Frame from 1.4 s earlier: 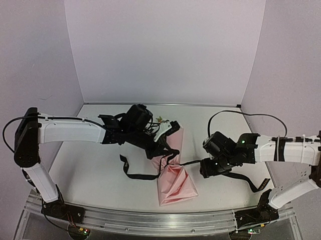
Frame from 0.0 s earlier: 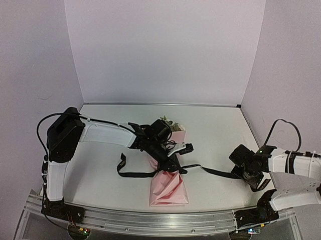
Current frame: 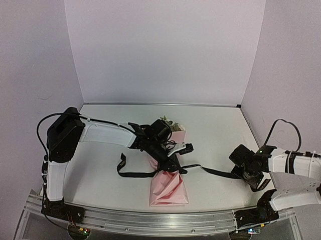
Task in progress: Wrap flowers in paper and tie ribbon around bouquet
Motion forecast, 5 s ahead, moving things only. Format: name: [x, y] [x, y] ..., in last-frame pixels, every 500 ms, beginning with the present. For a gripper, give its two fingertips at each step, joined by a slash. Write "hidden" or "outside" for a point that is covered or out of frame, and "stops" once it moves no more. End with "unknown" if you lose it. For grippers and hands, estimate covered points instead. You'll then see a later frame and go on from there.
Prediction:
black ribbon with gold lettering: [187, 170] [186, 171] [185, 171] [184, 171] [184, 171] [178, 170] [172, 169] [167, 169] [161, 169] [160, 172] [162, 176]
left gripper: [187, 172]/[185, 173] [187, 174]/[185, 176] [188, 176]/[185, 178] [188, 177]/[185, 179] [188, 177]/[185, 179] [191, 170]/[188, 172] [185, 160]/[183, 162] [166, 144]/[165, 146] [147, 128]/[146, 130] [156, 133]/[154, 135] [174, 146]/[172, 148]
right gripper: [233, 172]/[253, 188] [232, 173]/[251, 187] [231, 174]/[248, 186] [232, 174]/[243, 181] [234, 173]/[238, 175] [229, 153]/[232, 155] [216, 143]/[219, 145] [192, 145]/[195, 148] [168, 148]/[171, 150] [173, 165]/[176, 167] [192, 185]/[194, 187]

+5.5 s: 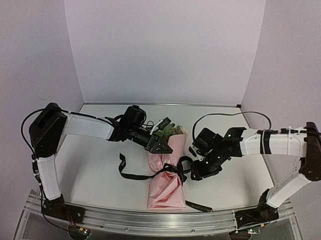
bouquet in pink paper: [166, 166] [166, 166] [165, 165] [165, 164] [163, 163] [160, 162] stops
left gripper: [173, 151]/[171, 153] [171, 150]/[170, 152] [169, 150]/[168, 152] [173, 156]/[172, 159] [178, 173]/[176, 176] [172, 177]/[170, 180] [168, 173]/[166, 175] [164, 169]/[162, 172] [160, 166]/[158, 168] [160, 158]/[158, 160] [165, 152]/[163, 154]
right gripper: [192, 178]/[196, 180] [185, 178]/[192, 183] [180, 177]/[186, 183] [178, 175]/[182, 180] [181, 173]/[184, 177] [181, 164]/[184, 167] [177, 158]/[180, 161] [171, 159]/[175, 163] [164, 160]/[169, 164] [177, 173]/[182, 179] [179, 166]/[182, 172]

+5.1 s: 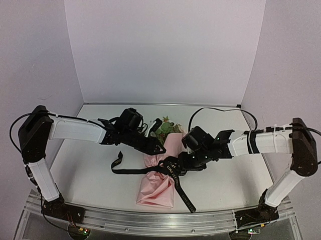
left gripper: [166, 151]/[165, 152] [168, 155]/[167, 157] [168, 157]/[166, 160] [166, 157]/[164, 160] [164, 157]/[162, 160] [162, 158]/[160, 160] [159, 158]/[157, 160] [157, 159]/[155, 160] stops
right gripper: [179, 164]/[182, 170] [178, 168]/[181, 174] [177, 170]/[180, 175] [176, 170]/[179, 175] [175, 170]/[177, 175] [173, 170]/[176, 175] [171, 168]/[173, 173] [169, 166]/[172, 172] [169, 169]/[173, 174] [166, 167]/[170, 173] [167, 165]/[171, 170]

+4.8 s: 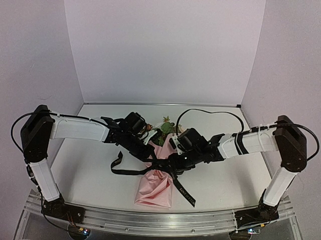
black ribbon with gold lettering: [159, 172] [159, 171] [159, 171] [156, 169] [154, 170] [154, 171] [154, 172] [153, 175] [154, 175] [157, 174] [157, 174]
left gripper: [157, 160]/[155, 161] [157, 160]/[155, 161] [157, 160]/[155, 161] [155, 160]/[153, 162] [155, 160]/[153, 163] [154, 164]/[152, 166] [151, 168]/[149, 170] [148, 173]/[146, 175] [148, 173]/[146, 175] [160, 165]/[158, 168] [170, 166]/[167, 169]
right gripper: [168, 166]/[171, 171] [167, 164]/[170, 169] [169, 166]/[172, 170] [166, 159]/[169, 162] [169, 159]/[173, 162] [166, 170]/[173, 176] [166, 173]/[175, 184] [166, 170]/[178, 185] [167, 171]/[179, 188] [172, 179]/[181, 192] [176, 184]/[184, 194]

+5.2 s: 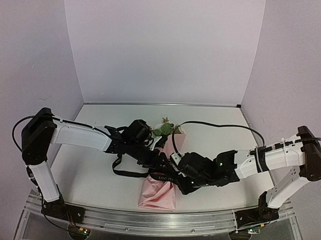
bouquet in pink paper: [160, 164] [160, 164] [160, 164] [161, 162] [159, 160] [151, 160] [145, 157] [160, 153] [157, 154] [151, 155] [150, 155]
black ribbon with gold lettering: [157, 174] [157, 174] [157, 174] [158, 170] [157, 168] [153, 170] [151, 167] [165, 160] [170, 161] [164, 165] [158, 167]
left gripper: [173, 169]/[170, 170] [177, 173]/[173, 175] [180, 177]/[177, 179] [172, 166]/[170, 168] [162, 156]/[160, 159] [151, 159]/[149, 162] [146, 151]/[144, 154] [162, 142]/[160, 145] [158, 151]/[156, 153] [153, 148]/[151, 151] [154, 144]/[152, 147]
right gripper: [177, 185]/[185, 194] [184, 187]/[192, 197] [187, 191]/[194, 199] [188, 191]/[196, 200] [188, 188]/[197, 197] [183, 180]/[190, 190] [174, 174]/[180, 184] [189, 170]/[194, 178] [198, 169]/[203, 177] [192, 171]/[197, 179] [183, 173]/[188, 182]

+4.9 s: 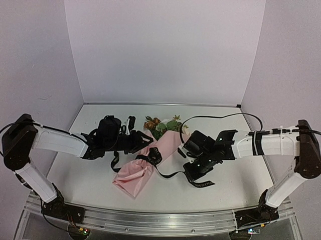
black ribbon with gold lettering: [159, 166] [156, 167] [156, 167] [158, 170] [159, 170] [159, 171] [159, 172] stops
left gripper: [153, 140]/[152, 142] [155, 155]/[153, 160] [159, 154]/[153, 160] [162, 152]/[157, 157] [162, 149]/[158, 153] [154, 146]/[151, 150] [146, 151]/[144, 153] [146, 155]/[145, 158] [151, 151]/[149, 154] [152, 146]/[150, 149] [151, 145]/[150, 149]
right gripper: [186, 173]/[192, 181] [176, 173]/[180, 182] [176, 175]/[180, 183] [179, 177]/[183, 186] [180, 178]/[184, 187] [181, 179]/[185, 188] [182, 180]/[186, 189] [172, 172]/[180, 180] [158, 162]/[168, 169] [152, 160]/[163, 168] [152, 156]/[162, 166]

